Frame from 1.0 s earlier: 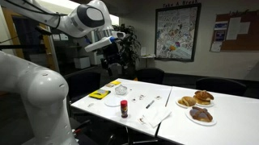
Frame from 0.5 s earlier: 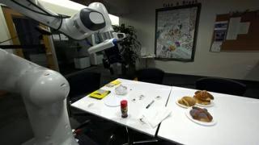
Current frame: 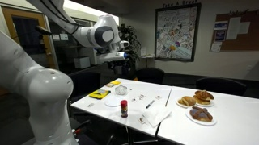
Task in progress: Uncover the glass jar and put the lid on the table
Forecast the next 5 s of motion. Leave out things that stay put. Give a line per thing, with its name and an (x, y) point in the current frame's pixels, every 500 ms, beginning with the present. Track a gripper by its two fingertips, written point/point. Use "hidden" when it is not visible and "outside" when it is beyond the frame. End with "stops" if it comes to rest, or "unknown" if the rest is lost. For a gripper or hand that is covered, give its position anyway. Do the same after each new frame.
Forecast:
glass jar lid: (121, 88) (121, 88) (121, 88) (121, 88) (121, 88) (121, 88) (121, 88) (121, 88) (121, 88) (123, 87) (126, 85)
robot gripper: (116, 74)/(127, 75) (115, 75)/(127, 76) (115, 77)/(127, 78) (116, 79)/(127, 80) (116, 81)/(127, 82) (117, 82)/(126, 82) (116, 83)/(125, 83) (116, 84)/(125, 84) (117, 86)/(124, 86) (120, 85)/(125, 85) (124, 83)/(128, 83)

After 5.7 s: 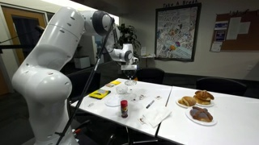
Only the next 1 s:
glass jar lid: (130, 83) (135, 91) (140, 99)
robot gripper: (129, 80)/(132, 80) (134, 87)/(137, 88) (139, 95)/(142, 96)

